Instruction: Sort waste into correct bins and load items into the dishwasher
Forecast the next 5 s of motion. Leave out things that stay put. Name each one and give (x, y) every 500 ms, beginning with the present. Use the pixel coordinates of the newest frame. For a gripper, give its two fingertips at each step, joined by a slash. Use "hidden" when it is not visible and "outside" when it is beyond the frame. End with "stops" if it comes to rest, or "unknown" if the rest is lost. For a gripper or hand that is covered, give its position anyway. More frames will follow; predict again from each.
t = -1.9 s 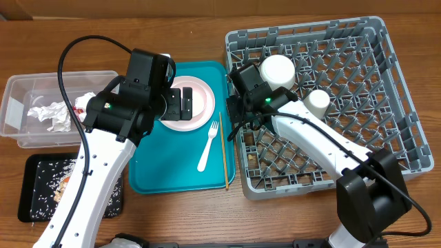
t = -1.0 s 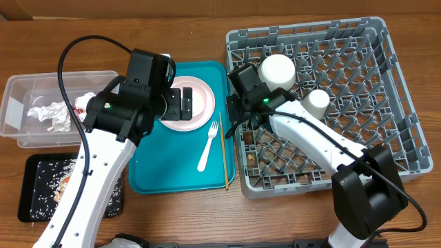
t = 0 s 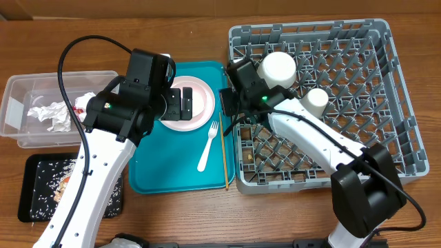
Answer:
small pink bowl: (187, 100) (187, 100) (187, 100) (187, 100) (187, 100) (187, 100) (188, 100) (191, 100) (196, 98) (220, 103) (231, 103)
robot's left gripper: (147, 99)/(186, 100) (147, 99)/(186, 100) (151, 90)/(185, 91) (153, 94)/(173, 92) (163, 101)/(178, 100) (167, 103)/(175, 102) (168, 103)/(175, 102) (171, 103)/(171, 103) (166, 92)/(166, 92) (199, 101)/(199, 101) (211, 100)/(211, 100)
robot's right gripper: (223, 99)/(239, 94) (234, 103)/(256, 96) (255, 107)/(279, 102) (256, 109)/(281, 104) (257, 110)/(281, 105) (257, 110)/(281, 105) (257, 110)/(281, 105) (256, 108)/(281, 104) (238, 102)/(265, 97) (236, 103)/(260, 101) (239, 107)/(259, 105)

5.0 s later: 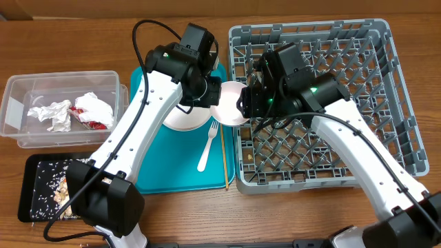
small pink bowl: (231, 103) (231, 103) (232, 102) (266, 77) (317, 52) (365, 37) (362, 42) (359, 47) (356, 52) (345, 52) (332, 61)
robot's left gripper: (211, 100)/(211, 100) (210, 100)/(211, 100) (207, 99)/(215, 99) (181, 70)/(218, 70) stops
robot's right gripper: (239, 107)/(259, 105) (242, 106)/(253, 105) (251, 105)/(251, 105) (275, 83)/(275, 83) (375, 45)/(375, 45) (376, 39)/(377, 39) (380, 40)/(380, 40) (380, 42)/(380, 42) (363, 42)/(366, 40) (349, 47)/(363, 35) (311, 45)/(326, 31)

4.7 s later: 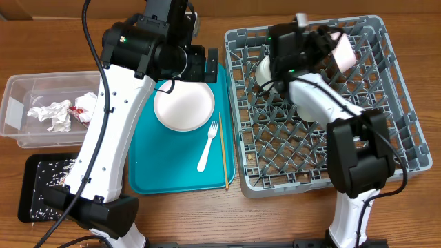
small pink bowl: (341, 52) (325, 67) stops
robot's left gripper: (178, 70)/(217, 70) (178, 70)/(217, 70) (178, 70)/(216, 69) (178, 70)/(216, 69) (177, 69)/(216, 69) (134, 92)/(173, 90) (146, 108)/(162, 106) (152, 108)/(166, 105) (149, 112)/(171, 108) (148, 109)/(166, 105) (153, 113)/(166, 110)
robot's right gripper: (325, 47)/(338, 33) (313, 40)/(330, 28) (308, 47)/(339, 35) (260, 94)/(280, 94) (242, 116)/(264, 115) (236, 119)/(267, 119) (241, 121)/(273, 120) stops

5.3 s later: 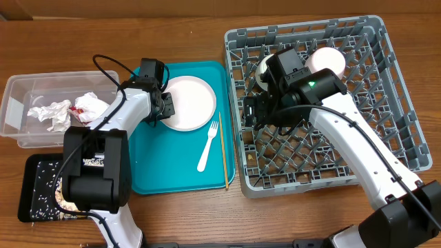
pink plate: (186, 103) (182, 96) (183, 95) (198, 106) (214, 111) (217, 112) (219, 110) (289, 88) (356, 85) (355, 95) (355, 101)
robot's left gripper: (157, 113)/(163, 112) (159, 110)/(159, 110) (146, 90)/(146, 90) (161, 108)/(161, 108) (184, 108)/(184, 108) (181, 106)/(181, 106) (168, 107)/(197, 106) (156, 111)/(188, 109) stops
robot's right gripper: (243, 120)/(276, 119) (244, 121)/(276, 120) (241, 116)/(273, 115) (231, 110)/(261, 109) (238, 111)/(252, 111) (249, 110)/(249, 110) (254, 107)/(254, 107) (333, 93)/(333, 93) (402, 89)/(402, 89) (399, 75)/(400, 75) (378, 93)/(386, 91)

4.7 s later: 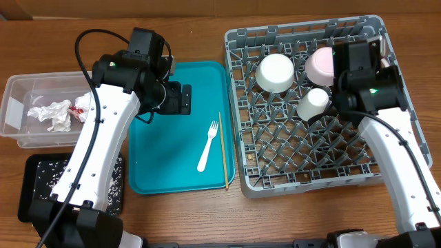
pink plate: (355, 99) (354, 103) (354, 107) stops
robot's left gripper: (155, 107)/(189, 106) (155, 107)/(190, 106) (137, 108)/(173, 104) (129, 111)/(166, 103) (130, 111)/(166, 103) (130, 111)/(166, 103) (130, 111)/(166, 103) (130, 111)/(166, 103) (96, 96)/(132, 81) (72, 101)/(107, 82) (72, 101)/(107, 82)
robot's right gripper: (394, 82)/(394, 82) (365, 94)/(395, 87) (322, 85)/(366, 78) (247, 140)/(268, 126) (234, 134)/(245, 132) (239, 135)/(242, 135) (232, 125)/(239, 125) (222, 100)/(249, 99) (178, 140)/(197, 137) (179, 145)/(196, 146) (189, 143)/(205, 144)

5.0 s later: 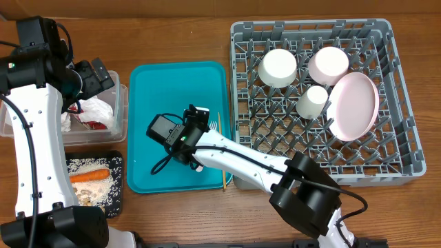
white plastic fork: (206, 146) (206, 146) (206, 146) (205, 146) (203, 145) (213, 141) (245, 135) (277, 129) (287, 129) (278, 136) (278, 136)
robot's right gripper: (189, 143)/(205, 144) (201, 141)/(216, 145) (202, 143)/(211, 145) (204, 144)/(209, 145) (205, 145)/(207, 145) (198, 137)/(199, 137) (246, 114)/(247, 114) (288, 113)/(289, 112) (289, 120)/(290, 120) (283, 118)/(296, 116) (255, 98)/(265, 98)

